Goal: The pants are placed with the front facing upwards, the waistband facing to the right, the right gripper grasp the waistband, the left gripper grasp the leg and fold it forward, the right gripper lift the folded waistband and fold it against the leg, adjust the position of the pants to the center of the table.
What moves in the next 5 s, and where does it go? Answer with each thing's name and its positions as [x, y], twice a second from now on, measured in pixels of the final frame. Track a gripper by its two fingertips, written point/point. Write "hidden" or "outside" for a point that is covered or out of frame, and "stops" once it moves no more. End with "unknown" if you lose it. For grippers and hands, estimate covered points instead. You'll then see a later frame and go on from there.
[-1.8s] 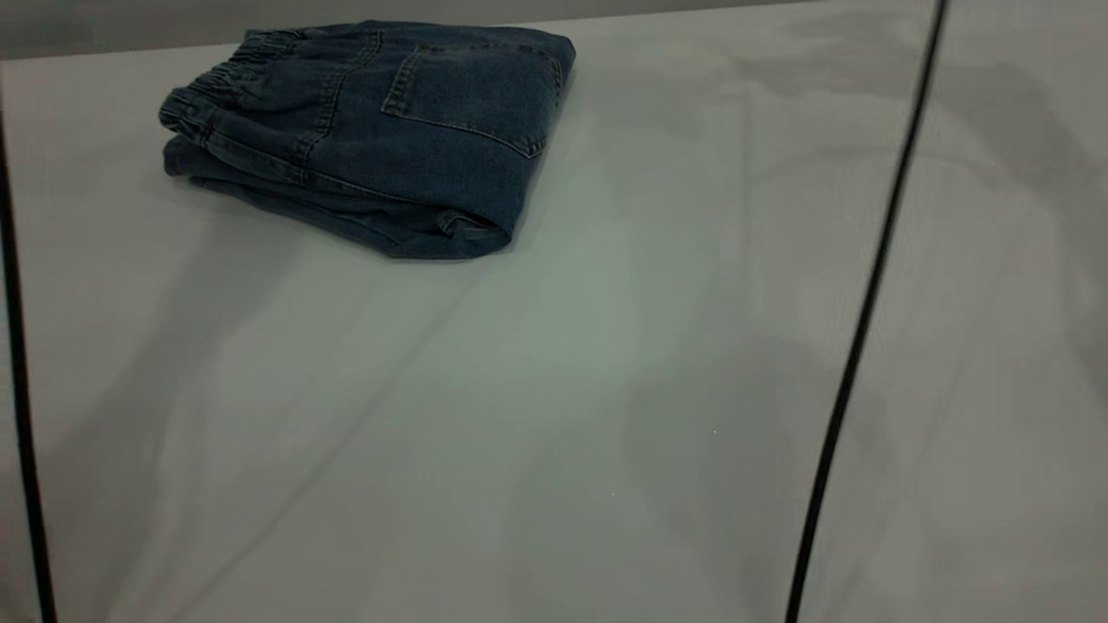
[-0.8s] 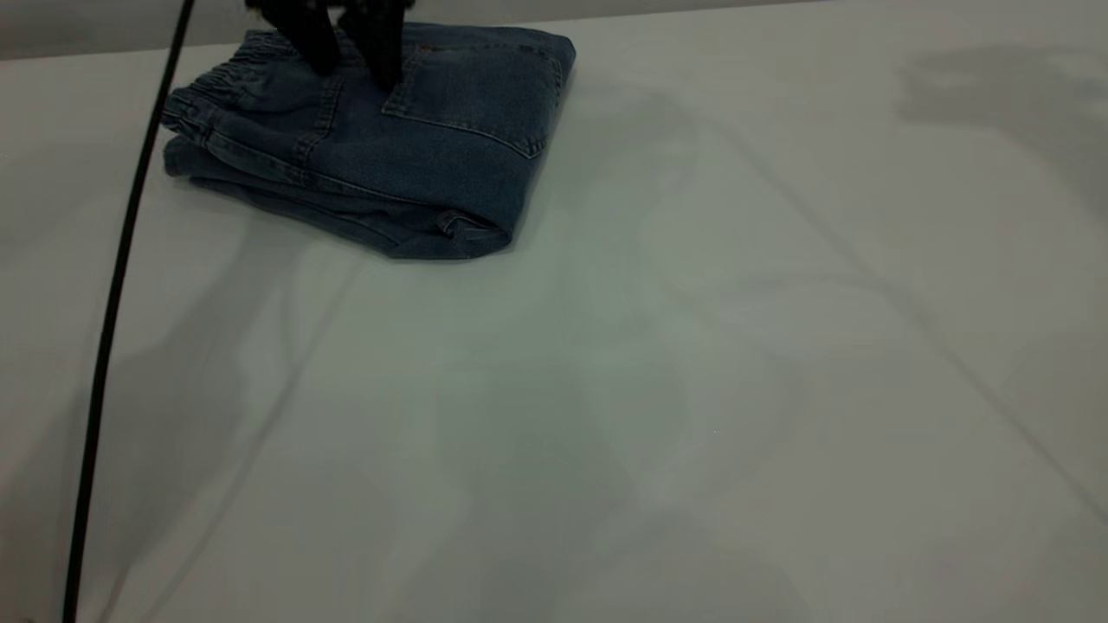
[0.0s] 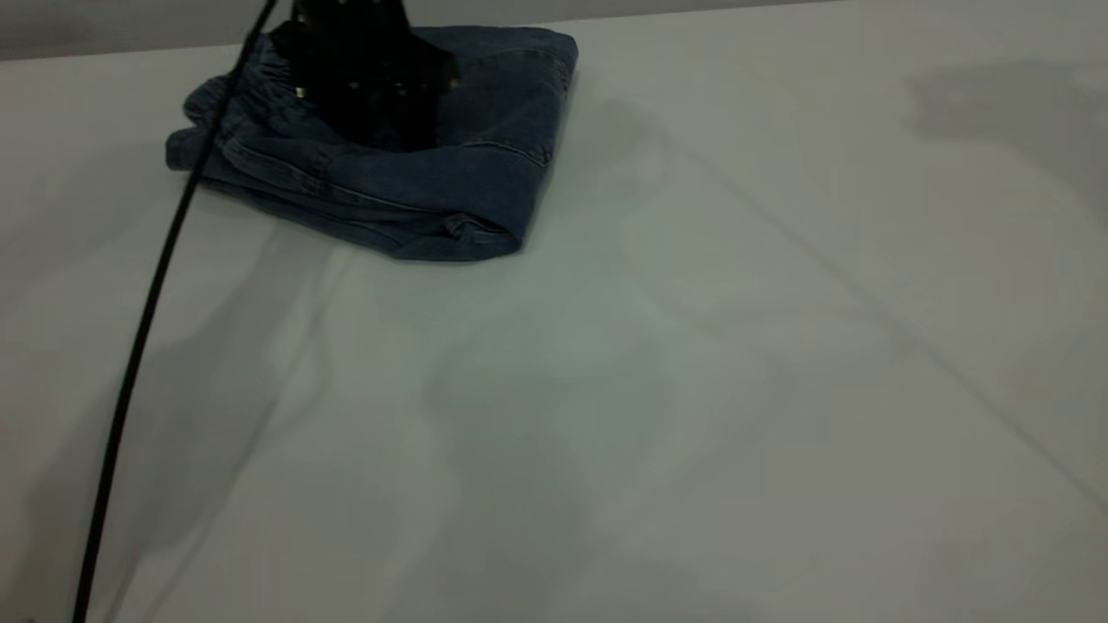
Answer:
folded blue denim pants: [386, 140] [497, 168] [564, 190] [600, 207] [609, 212] [608, 211] [608, 211] [606, 212] [606, 213] [612, 214] [619, 214]
black robot gripper: [360, 142]/[417, 151] [477, 176]/[538, 185] [546, 198]/[611, 209] [582, 212]/[654, 223] [588, 200]/[665, 208] [577, 178]/[640, 179] [564, 163]/[592, 148] [558, 169]/[578, 145] [559, 167]/[580, 139] [565, 105]/[583, 83] [570, 43]/[585, 26]

